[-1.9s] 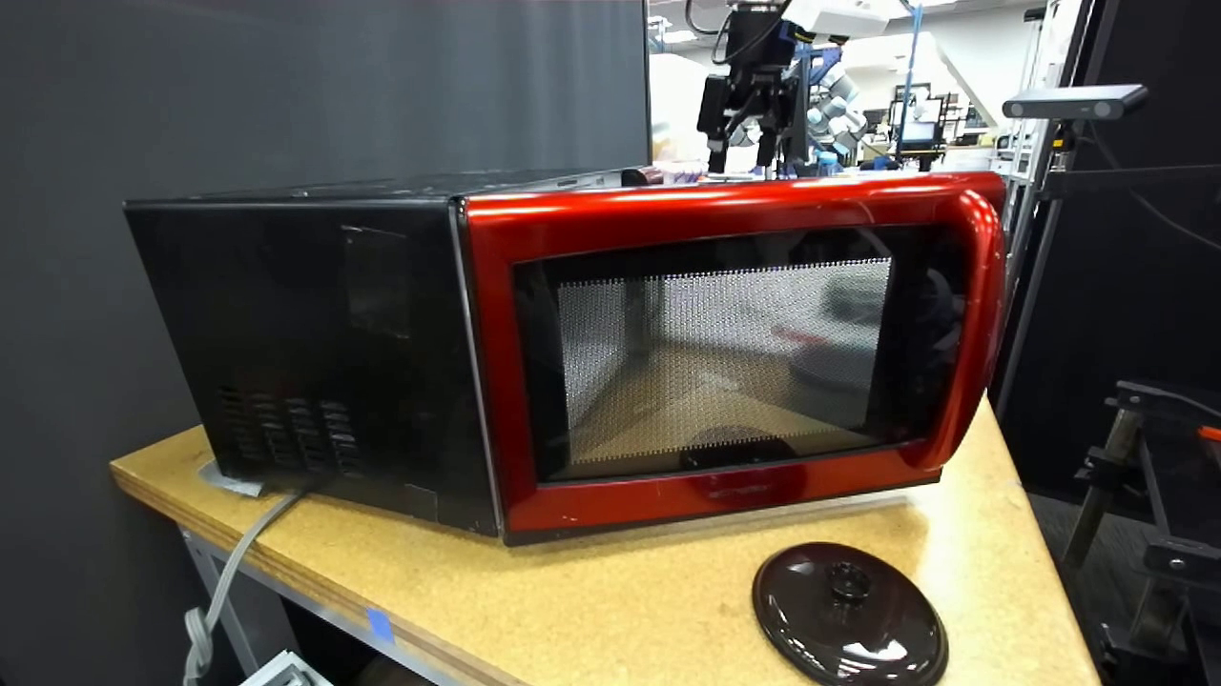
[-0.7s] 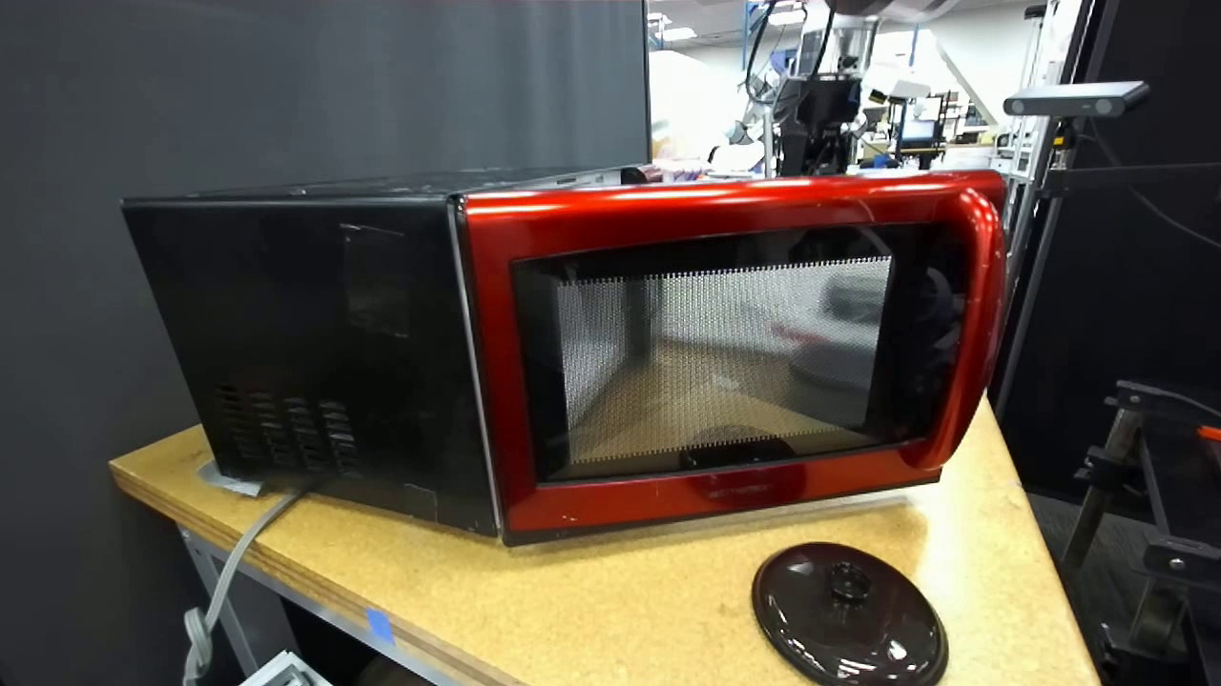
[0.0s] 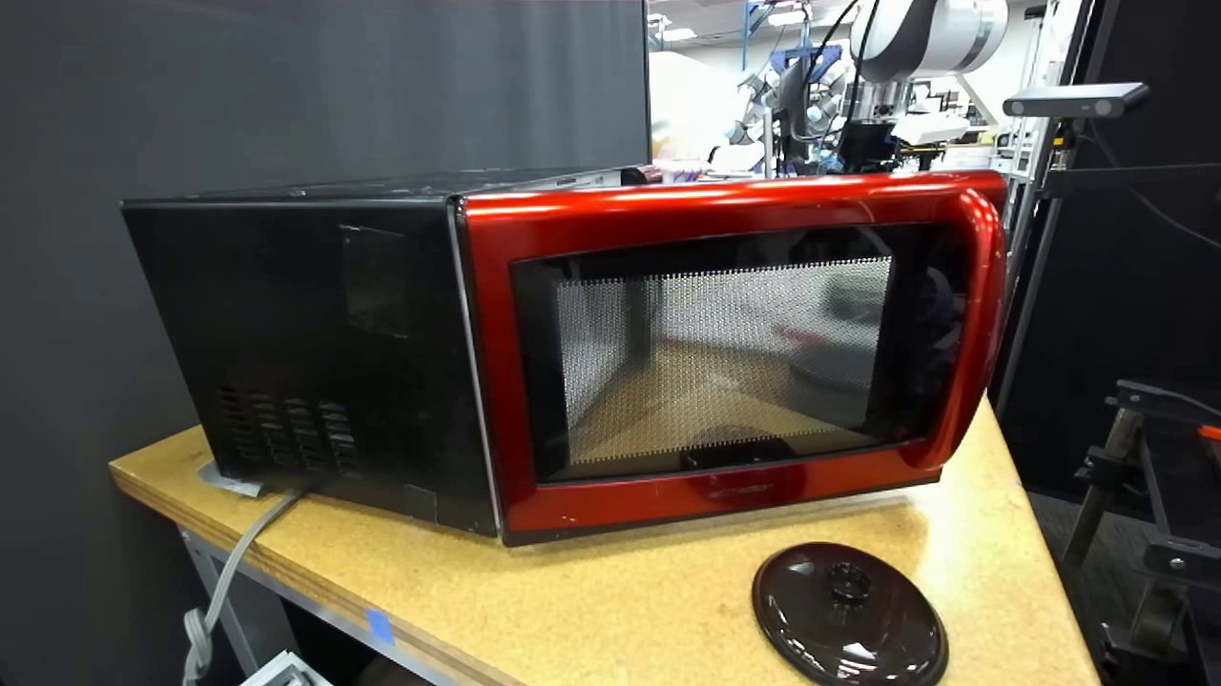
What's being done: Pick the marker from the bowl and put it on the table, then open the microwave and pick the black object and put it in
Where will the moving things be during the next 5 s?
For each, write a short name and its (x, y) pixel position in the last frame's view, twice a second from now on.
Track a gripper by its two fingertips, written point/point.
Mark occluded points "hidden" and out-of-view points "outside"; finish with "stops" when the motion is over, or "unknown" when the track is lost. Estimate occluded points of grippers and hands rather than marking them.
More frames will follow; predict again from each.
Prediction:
black box: (857, 297) (857, 297) (857, 297) (857, 297) (855, 297) (847, 281) (838, 240) (838, 234) (832, 240) (816, 247) (792, 253)
gripper: (863, 227)/(835, 238) (874, 243)/(852, 254) (875, 273)/(861, 286) (859, 295)/(850, 305) (844, 297)/(842, 300) (830, 279)/(830, 279) (829, 243)/(829, 243) stops

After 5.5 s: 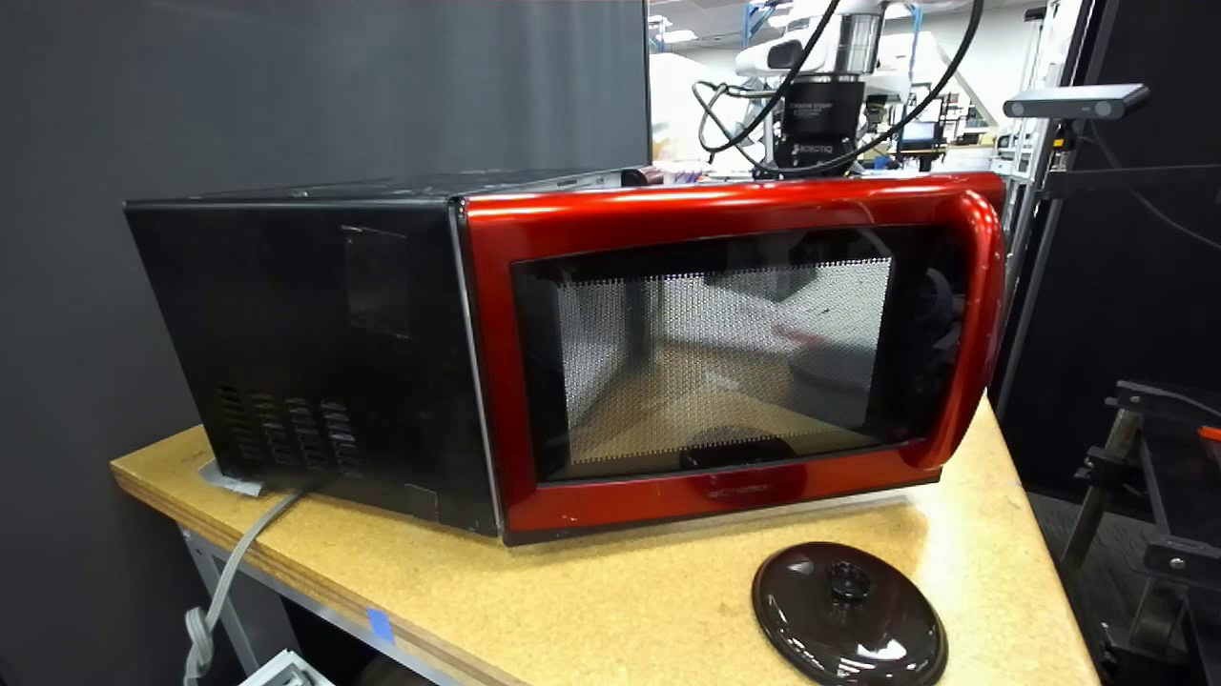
black box: (769, 259) (684, 275) (621, 292) (597, 305) (584, 316) (574, 324) (569, 325) (568, 332) (608, 362) (676, 402) (687, 408)
red microwave door: (740, 356) (740, 356) (742, 357) (757, 366) (798, 389) (823, 403) stops
gripper: (799, 253)/(800, 254) (725, 267)/(727, 267) (673, 291)/(675, 291) (650, 308)/(652, 308) (625, 323)/(626, 323) (611, 322)/(612, 322) (603, 316)/(604, 316) (597, 317)/(598, 317) (583, 314)/(612, 319) (568, 307)/(630, 317) (570, 306)/(644, 314)

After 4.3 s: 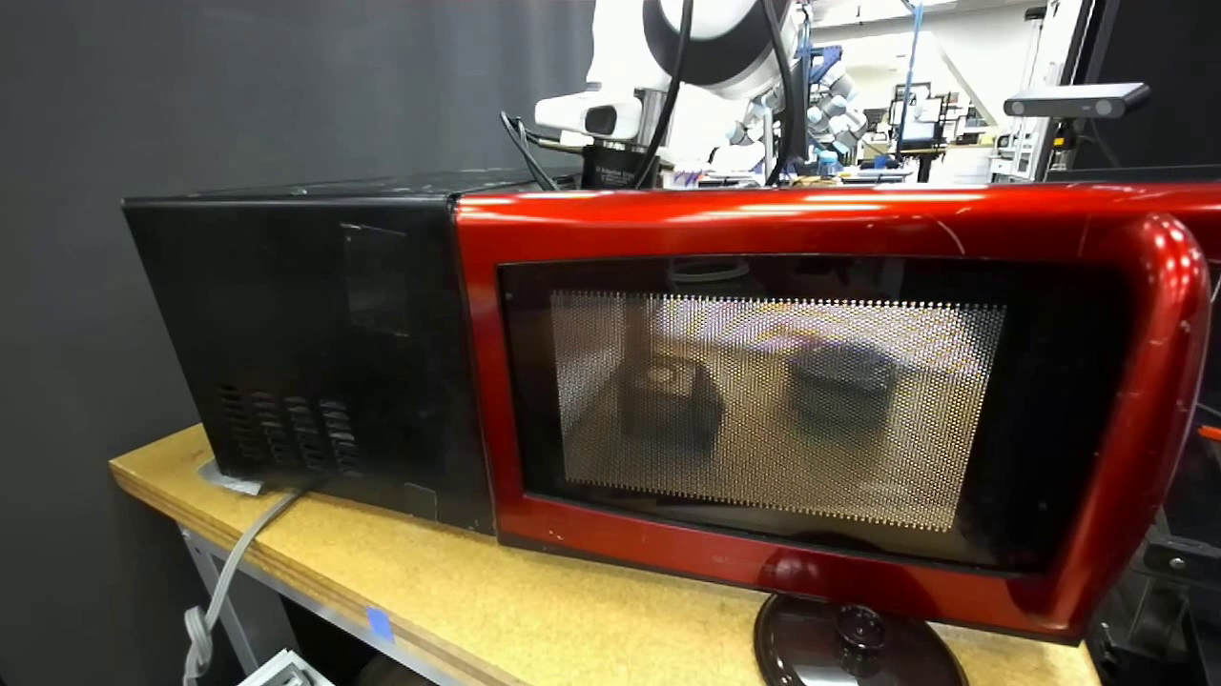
gripper: (571, 308)/(626, 317) (566, 306)/(638, 317) (583, 303)/(658, 305) (652, 289)/(722, 286) (716, 273)/(792, 270) (742, 292)/(815, 290) (742, 291)/(812, 290) (742, 291)/(812, 290) (749, 291)/(817, 290) (717, 333)/(783, 332) (726, 335)/(789, 335)

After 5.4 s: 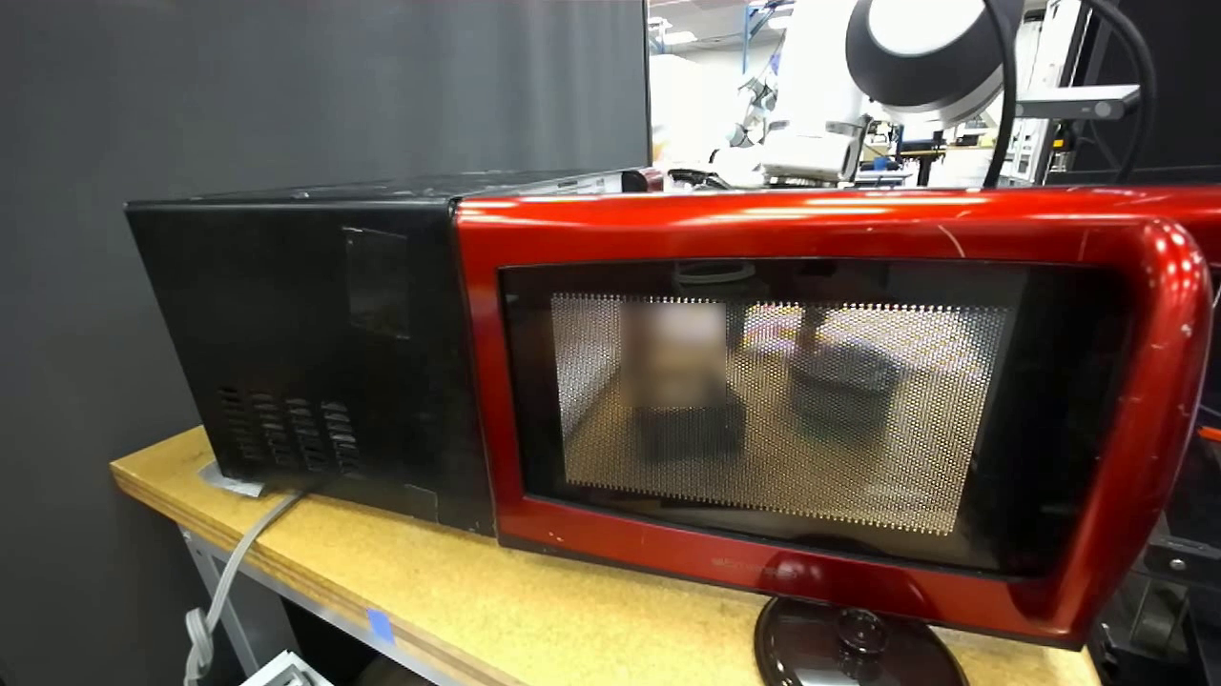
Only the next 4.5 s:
black box: (687, 408) (687, 408) (687, 408) (687, 408) (687, 407) (687, 401) (651, 377) (608, 351) (574, 336) (549, 328)
gripper: (735, 345)/(798, 345) (724, 359)/(788, 364) (720, 381)/(785, 387) (716, 392)/(776, 398) (728, 401)/(753, 403) (730, 402)/(732, 402) (693, 382)/(695, 382) (640, 355)/(641, 355) (602, 361)/(604, 362) (569, 364)/(570, 365)

